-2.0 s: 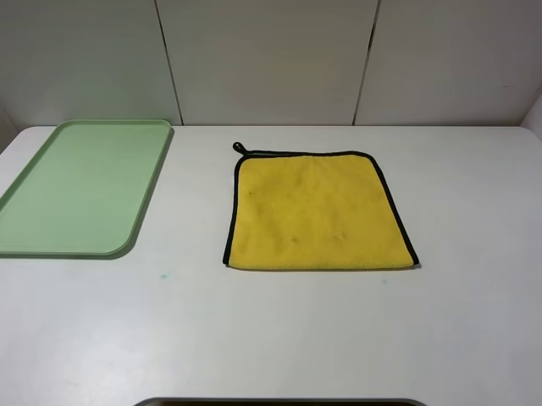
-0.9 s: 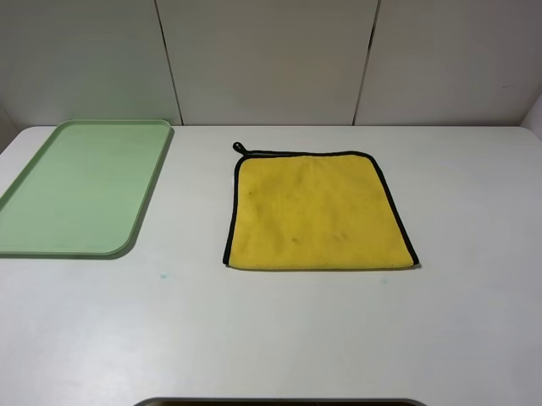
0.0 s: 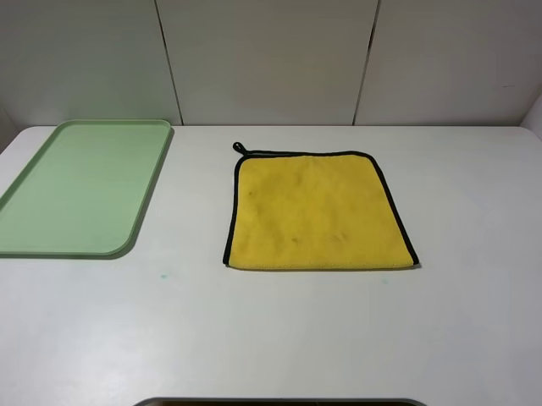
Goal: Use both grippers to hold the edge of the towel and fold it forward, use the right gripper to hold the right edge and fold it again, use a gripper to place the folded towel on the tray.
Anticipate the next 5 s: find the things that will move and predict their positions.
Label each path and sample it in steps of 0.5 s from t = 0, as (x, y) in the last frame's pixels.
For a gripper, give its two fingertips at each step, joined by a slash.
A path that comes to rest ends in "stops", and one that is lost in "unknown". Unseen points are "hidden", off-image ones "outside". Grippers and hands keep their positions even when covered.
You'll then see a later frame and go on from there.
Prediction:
left gripper: outside outside (61, 194)/(14, 132) (124, 197)/(96, 133) (170, 235)/(156, 169) (207, 264)/(205, 202) (223, 274)/(227, 216) (235, 266)/(243, 213) (238, 263)/(247, 211) stops
right gripper: outside outside (463, 174)/(521, 123) (430, 198)/(465, 142) (410, 230)/(426, 173) (399, 250)/(406, 194) (398, 258)/(404, 202) (398, 257)/(403, 201) (400, 270)/(404, 216) (397, 277)/(401, 223) (395, 277)/(400, 225)

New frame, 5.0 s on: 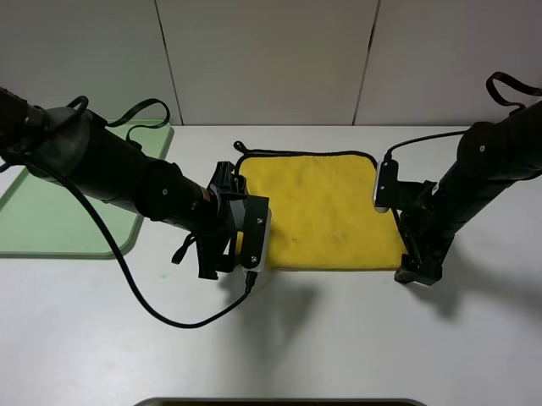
yellow towel with black trim: (316, 211) (316, 211) (316, 212) (316, 210) (319, 203) (321, 201) (325, 201) (323, 202) (320, 206) (315, 212) (308, 218)
left gripper: (239, 263)/(247, 212) (241, 249)/(243, 237) (241, 249)/(242, 241) (239, 239)/(241, 231) (235, 208)/(237, 201) (225, 192)/(227, 185) (212, 175)/(214, 168) (210, 179)/(212, 172) (223, 178)/(225, 172) (230, 181)/(232, 174) (229, 192)/(230, 185)
right gripper: (395, 277)/(400, 225) (395, 256)/(397, 244) (395, 252)/(396, 245) (401, 251)/(403, 244) (411, 235)/(413, 228) (423, 223)/(426, 215) (431, 214)/(436, 207) (431, 205)/(435, 198) (423, 203)/(427, 195) (412, 205)/(415, 198) (399, 206)/(401, 200)

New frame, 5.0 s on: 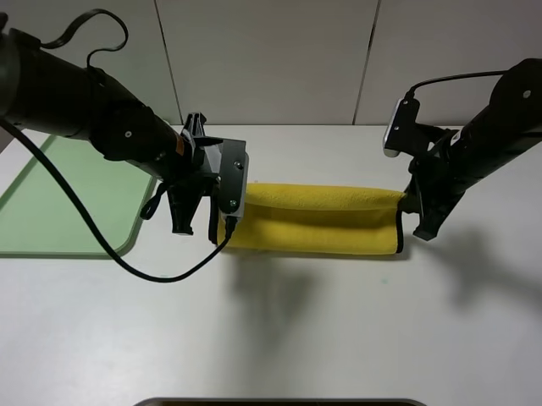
left gripper: (229, 192)/(230, 185) (230, 193)/(232, 186) (229, 197)/(232, 184) (223, 217)/(234, 167) (223, 219)/(235, 166) (223, 219)/(234, 165) (218, 209)/(225, 154) (205, 178)/(200, 117) (174, 144)/(124, 73) outside outside
right gripper: (399, 206)/(401, 200) (396, 203)/(399, 196) (394, 206)/(399, 191) (387, 222)/(403, 170) (387, 223)/(403, 170) (387, 223)/(403, 170) (386, 223)/(405, 170) (384, 221)/(406, 170) (382, 217)/(407, 168) stops

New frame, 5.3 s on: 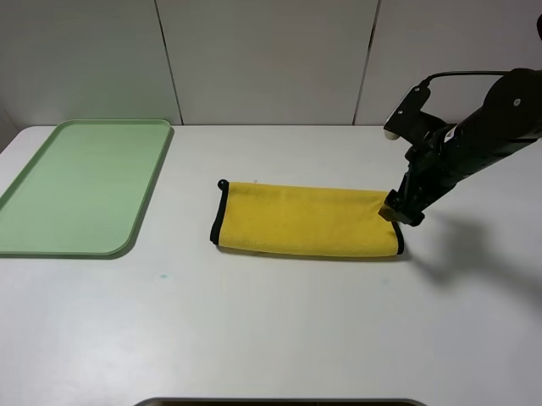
right gripper: (379, 213)/(409, 167) (379, 213)/(409, 167) (378, 212)/(410, 168) (377, 209)/(412, 169) (375, 207)/(415, 170) (372, 199)/(422, 174) (372, 193)/(432, 184) (375, 203)/(434, 201) (371, 217)/(428, 219) (375, 221)/(419, 224) (385, 228)/(399, 230)

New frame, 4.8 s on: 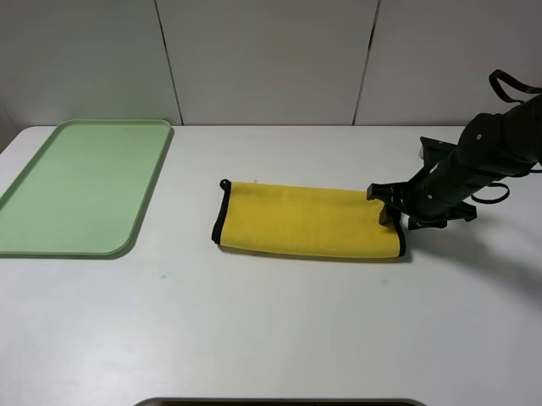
yellow towel with black trim: (309, 221) (314, 223) (316, 223) (329, 222) (363, 219) (397, 217) (383, 217) (362, 217) (345, 217) (339, 219) (334, 220)
right gripper: (381, 223)/(409, 228) (388, 231)/(395, 231) (391, 227)/(398, 227) (403, 213)/(410, 212) (432, 192)/(439, 190) (458, 179)/(465, 176) (420, 176)/(426, 174) (376, 176)/(383, 173) (343, 180)/(350, 177) (323, 185)/(334, 183) (308, 179)/(340, 179)

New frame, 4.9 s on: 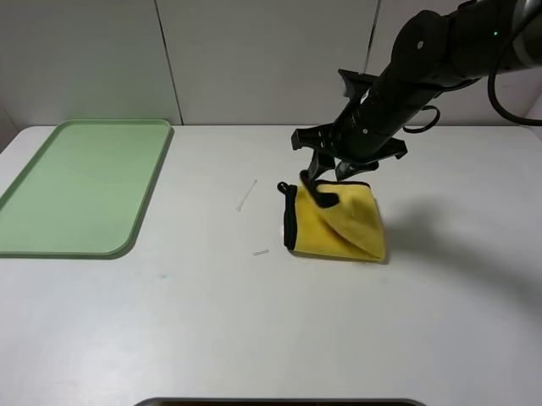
right gripper: (310, 180)/(339, 179) (302, 176)/(344, 177) (294, 172)/(349, 176) (296, 161)/(355, 164) (311, 158)/(372, 160) (380, 207)/(447, 212) (449, 255)/(522, 263) outside outside outside outside

